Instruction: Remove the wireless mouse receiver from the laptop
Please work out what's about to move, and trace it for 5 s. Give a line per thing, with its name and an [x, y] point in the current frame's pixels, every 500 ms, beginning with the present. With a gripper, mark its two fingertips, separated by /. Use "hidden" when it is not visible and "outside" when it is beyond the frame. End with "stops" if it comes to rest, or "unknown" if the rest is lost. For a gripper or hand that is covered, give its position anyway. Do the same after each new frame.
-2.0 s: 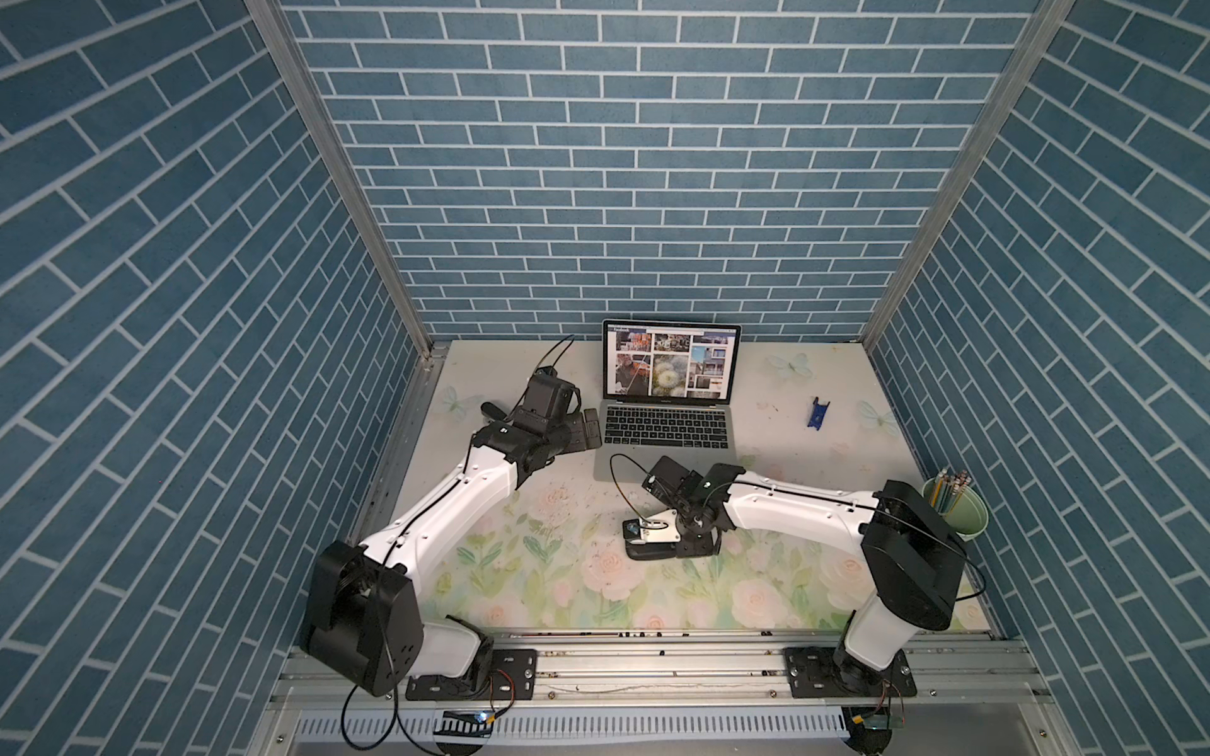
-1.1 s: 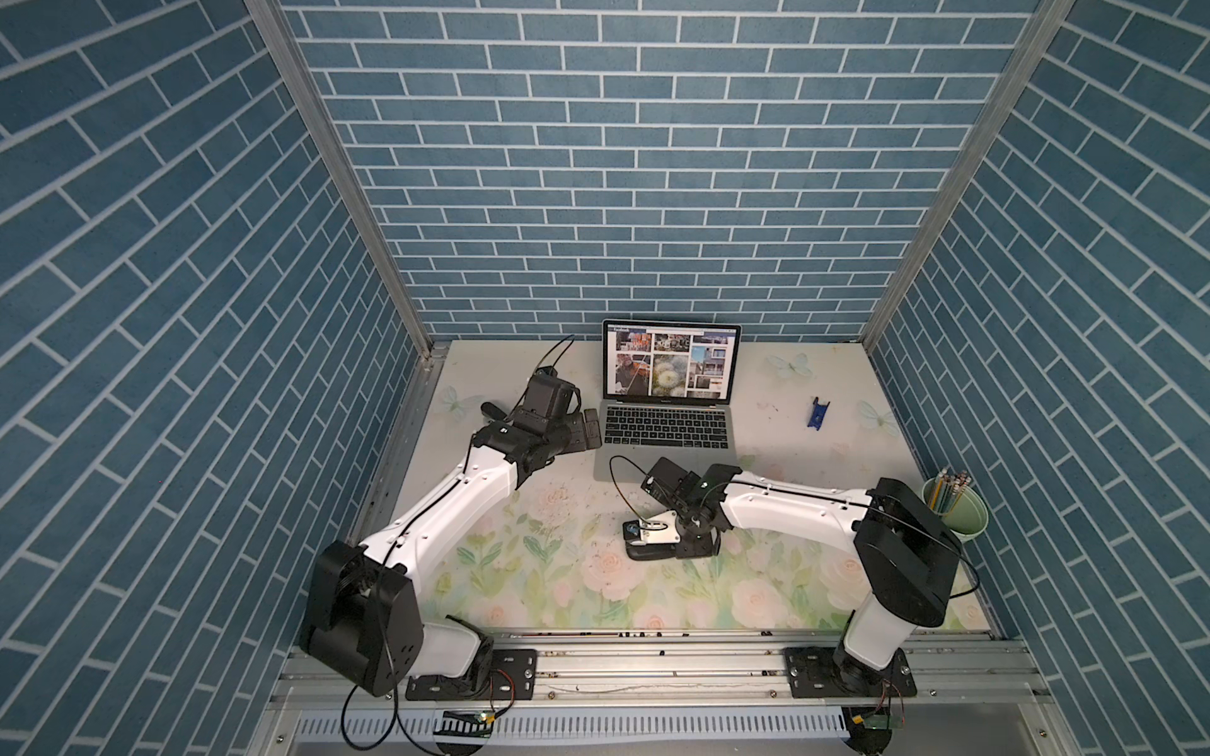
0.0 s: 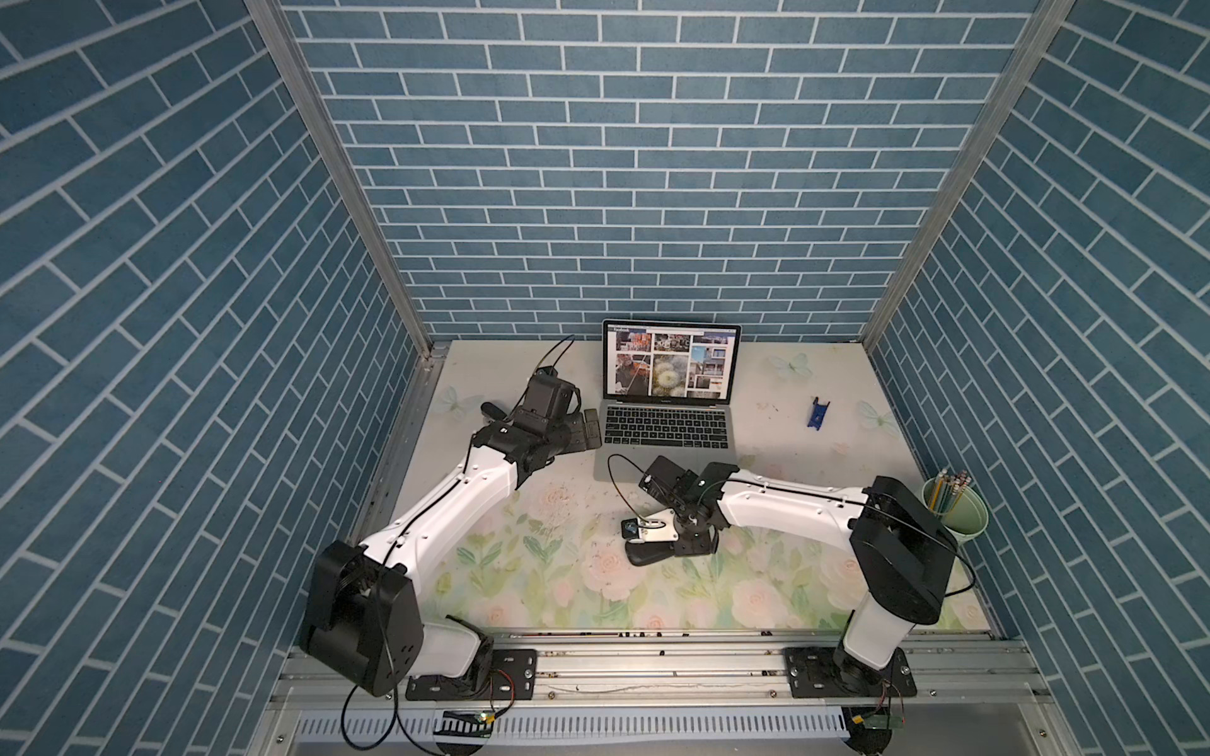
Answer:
robot's left gripper: [549, 433]/[596, 425] [550, 434]/[596, 427] [549, 432]/[595, 426] [546, 394]/[591, 387] [571, 367]/[619, 393] [610, 471]/[641, 513] [639, 514]/[659, 562] [634, 534]/[653, 582] [636, 532]/[655, 577] stops
robot's right gripper: [681, 542]/[679, 531] [680, 541]/[678, 529] [677, 537]/[674, 523] [691, 499]/[696, 482] [710, 479]/[722, 470] [770, 442]/[791, 436] [766, 449]/[788, 442] [765, 458]/[787, 451] stops

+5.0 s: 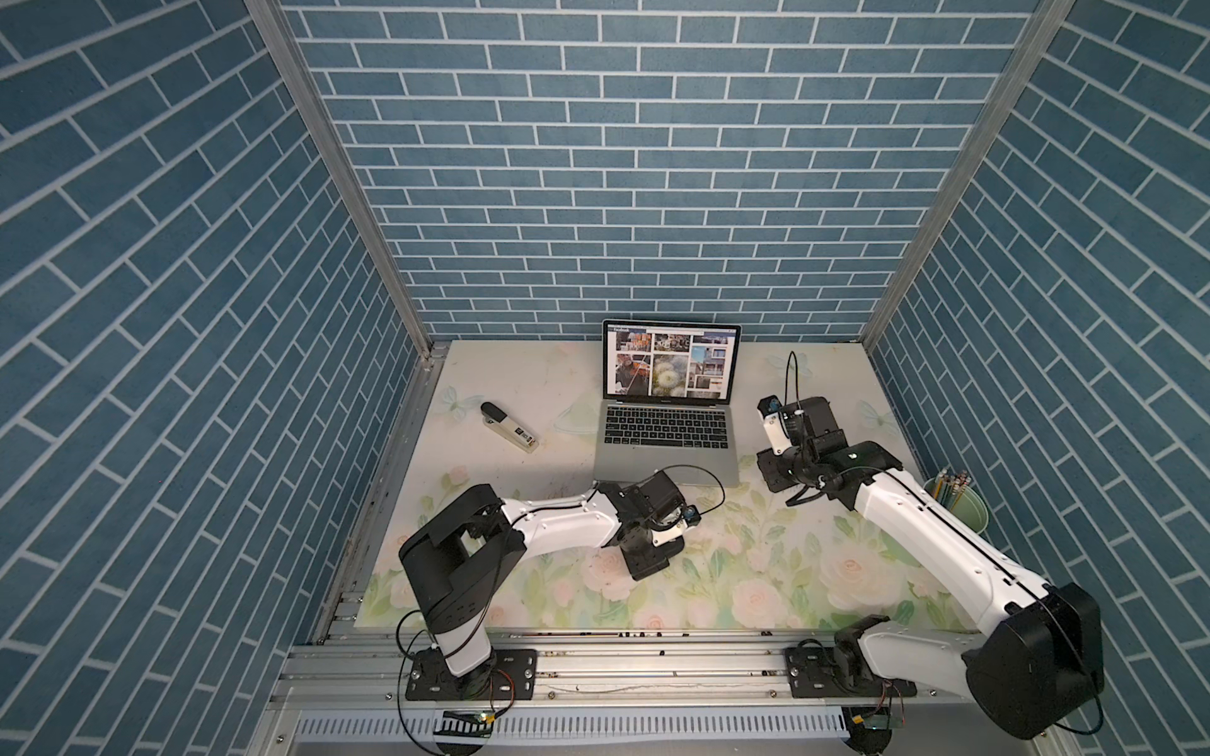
robot's right gripper: [761, 464]/[780, 456] [754, 476]/[771, 470] [724, 516]/[728, 516] [709, 523]/[710, 524] [688, 528]/[692, 529] [681, 534]/[686, 535] [680, 536]/[684, 537] [678, 533]/[682, 534] [677, 531]/[680, 532] stops

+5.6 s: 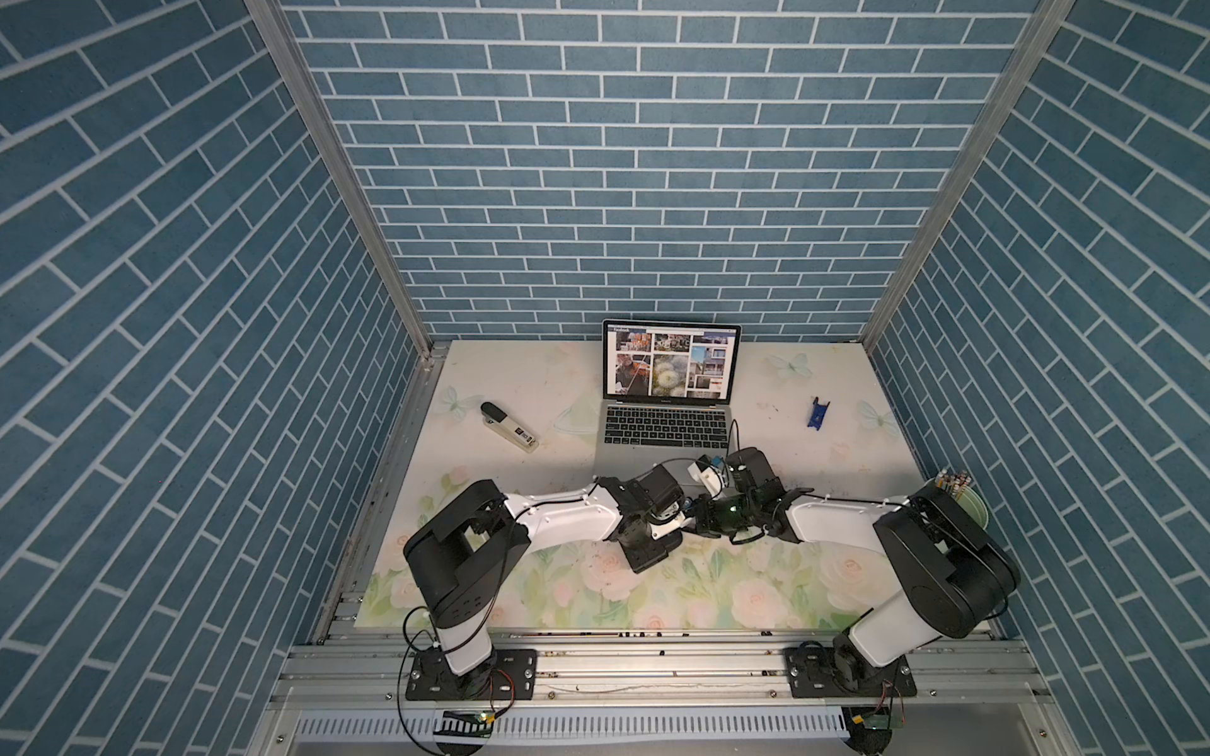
robot's right gripper: [672, 525]/[675, 526] [672, 524]/[677, 525] [715, 503]/[715, 503] [698, 530]/[698, 531] [688, 518]/[688, 518] [685, 523]/[685, 523] [685, 527]/[685, 527] [685, 525]/[685, 526] [684, 518]/[684, 518] [693, 518]/[693, 518] [694, 520]/[695, 520]

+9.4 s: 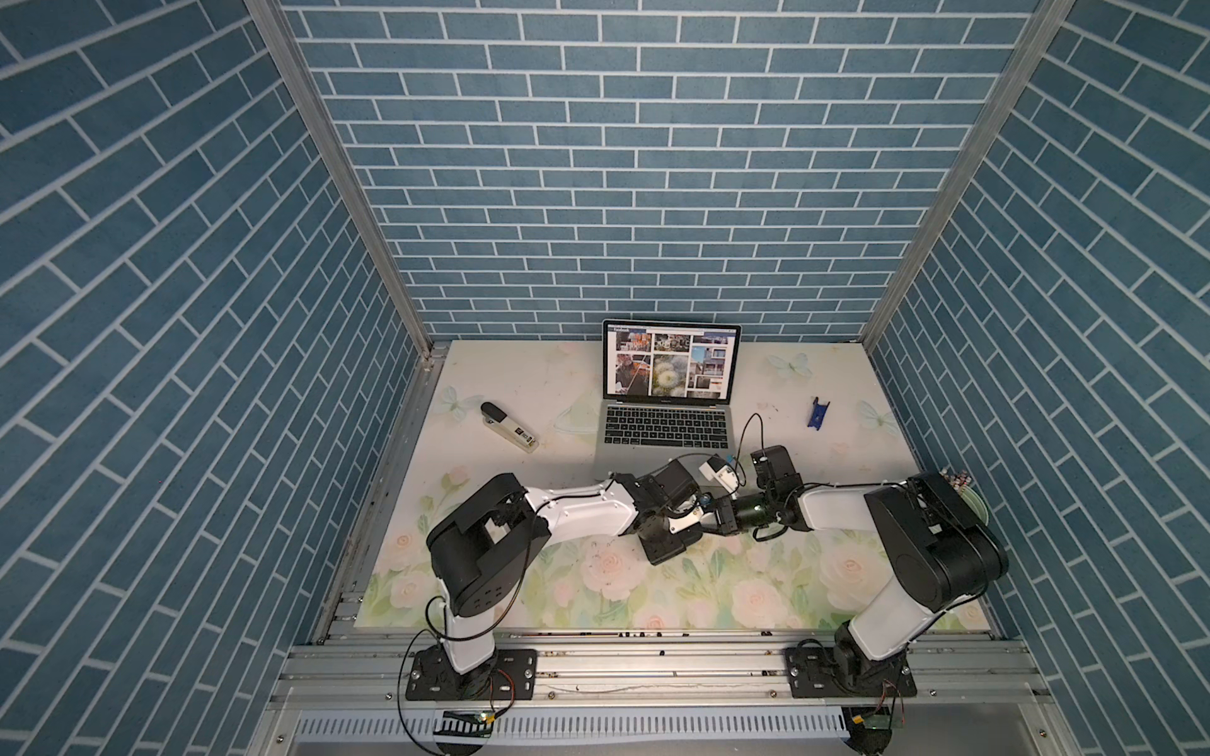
black wireless mouse: [675, 537] [675, 537] [675, 537] [675, 537] [675, 537] [676, 535] [681, 521] [692, 522] stops
robot's left gripper: [661, 528]/[673, 555] [661, 528]/[673, 555] [661, 528]/[673, 555] [661, 528]/[673, 555] [661, 528]/[673, 555] [660, 527]/[672, 554] [658, 522]/[670, 548] [678, 521]/[690, 546] stops
robot's right gripper: [687, 526]/[687, 526] [688, 522]/[689, 522] [688, 524]/[688, 525] [690, 522]/[690, 522] [690, 522]/[691, 522] [746, 461]/[764, 456] [755, 507]/[767, 477] [731, 537]/[730, 505] [711, 543]/[707, 507] [703, 539]/[698, 503] [701, 527]/[698, 509]

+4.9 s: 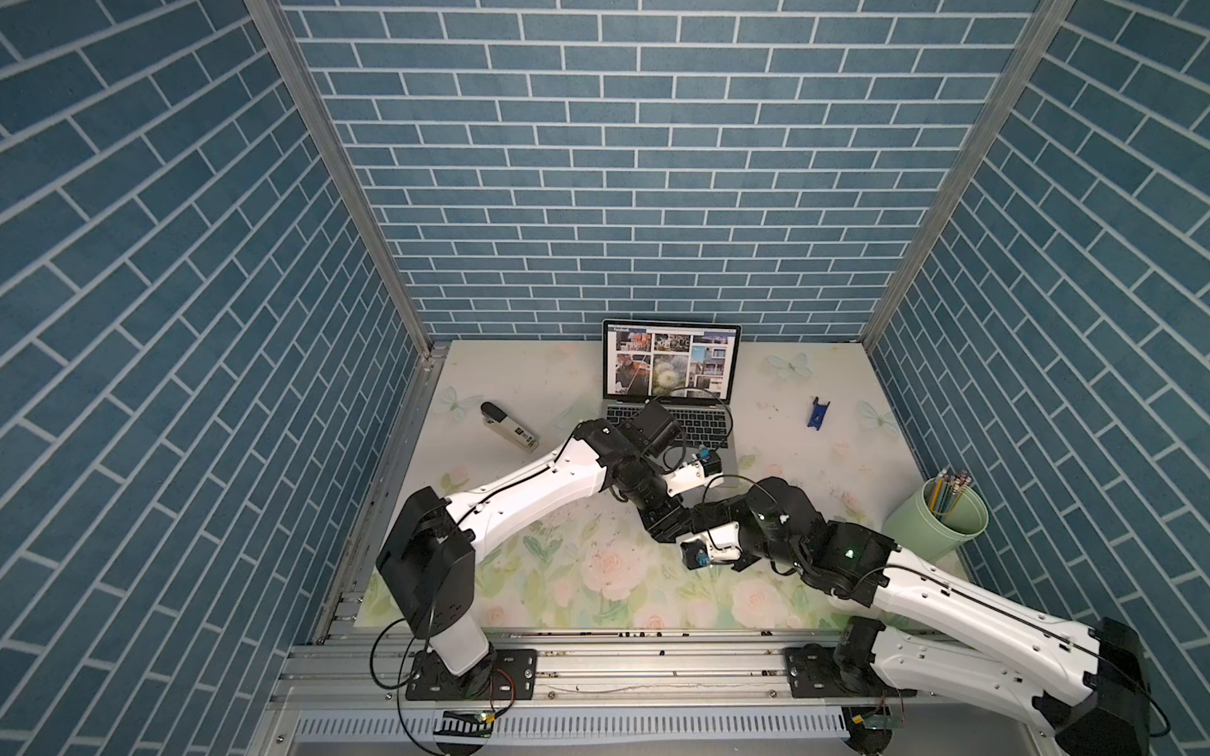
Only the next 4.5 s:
black wireless mouse: [694, 518] [694, 520] [694, 531] [741, 474] [758, 480] stops
robot's left gripper: [684, 519]/[695, 543] [682, 517]/[695, 541] [675, 482]/[694, 523] [594, 439]/[629, 472] [557, 406]/[603, 430] [558, 410]/[603, 432] [560, 412]/[605, 435] stops
robot's right gripper: [701, 529]/[698, 506] [700, 523]/[698, 508] [700, 541]/[699, 526] [746, 490]/[755, 481] [756, 488]/[763, 490] [761, 487]/[768, 490] [762, 486]/[769, 489] [760, 483]/[777, 487] [761, 477]/[794, 482] [749, 490]/[786, 489]

